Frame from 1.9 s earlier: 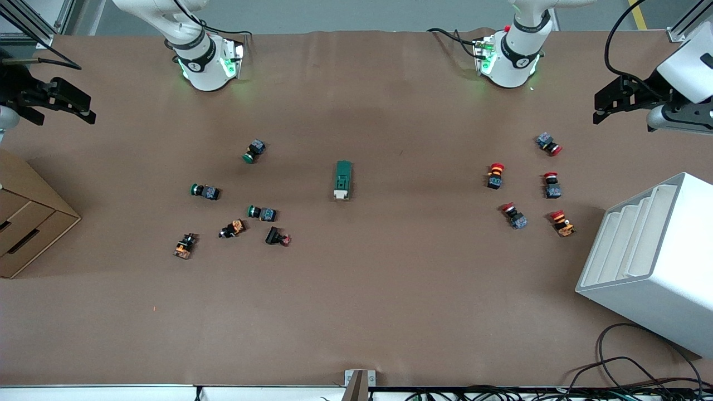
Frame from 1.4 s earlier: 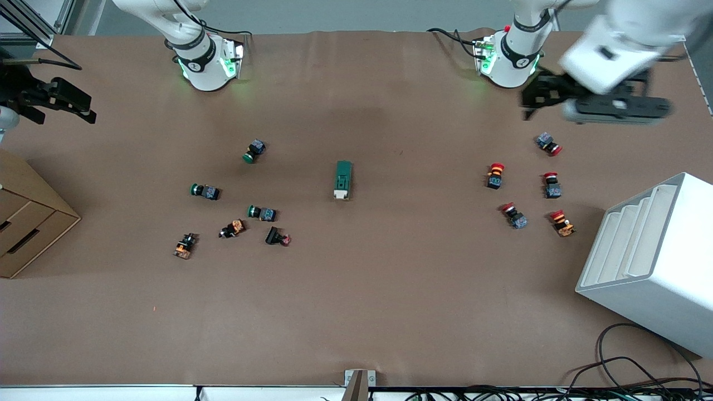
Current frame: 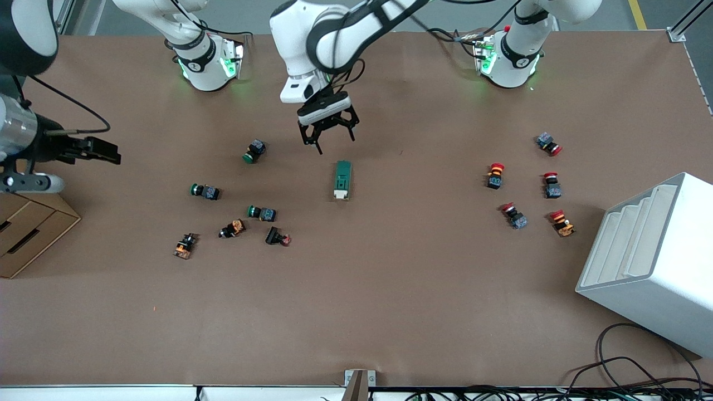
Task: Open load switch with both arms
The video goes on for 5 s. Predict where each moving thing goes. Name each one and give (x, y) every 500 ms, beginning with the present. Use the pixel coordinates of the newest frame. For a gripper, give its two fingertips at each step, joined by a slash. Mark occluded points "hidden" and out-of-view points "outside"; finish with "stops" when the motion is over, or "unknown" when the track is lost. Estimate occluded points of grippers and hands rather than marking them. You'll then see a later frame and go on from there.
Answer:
robot's left gripper: (322, 153)/(351, 141) (322, 159)/(349, 152) (326, 162)/(353, 158) (328, 158)/(355, 156) (331, 158)/(357, 158) stops
robot's right gripper: (76, 160)/(118, 160) (87, 173)/(128, 172) (133, 172)/(173, 177) (223, 173)/(254, 191) (294, 174)/(314, 200) (326, 181)/(338, 208) (324, 175)/(336, 201) (325, 166)/(338, 192) (326, 153)/(339, 179) (327, 144)/(341, 169) (328, 140)/(342, 165)

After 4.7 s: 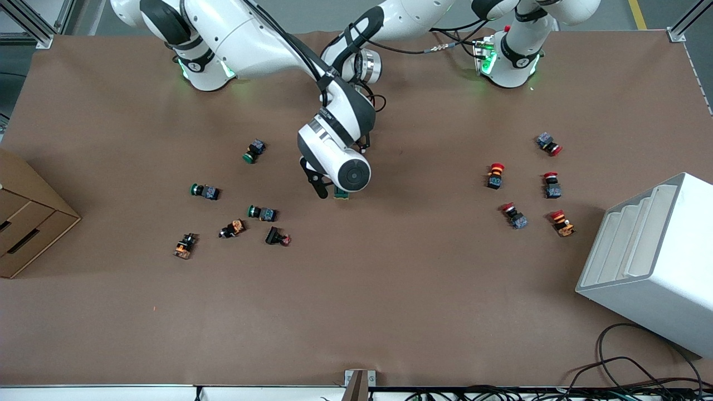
robot's left gripper: (333, 161)/(360, 161) (333, 161)/(360, 161) (334, 161)/(360, 161) (335, 160)/(361, 161) (335, 161)/(362, 161) (334, 162)/(360, 159) (315, 162)/(344, 155) (330, 162)/(364, 156) (379, 167)/(421, 163) (483, 166)/(532, 161) (569, 161)/(623, 160)
robot's right gripper: (327, 141)/(341, 166) (328, 140)/(342, 164) (329, 140)/(343, 164) (329, 140)/(343, 164) (290, 165)/(313, 187) (201, 198)/(237, 207) (108, 214)/(148, 213) (77, 213)/(118, 211) (68, 206)/(111, 204) (70, 198)/(113, 195) (61, 185)/(105, 182)

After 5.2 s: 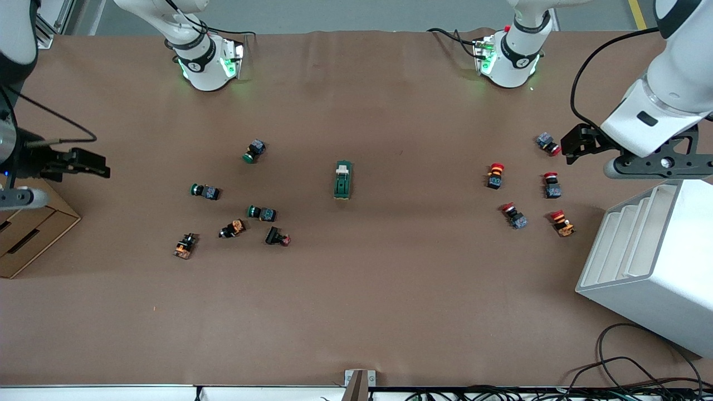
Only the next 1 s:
robot's left gripper: (573, 159)/(627, 159) (588, 149)/(642, 147) (615, 132)/(670, 133)
robot's right gripper: (63, 177)/(107, 173) (48, 148)/(95, 144) (39, 126)/(88, 123)

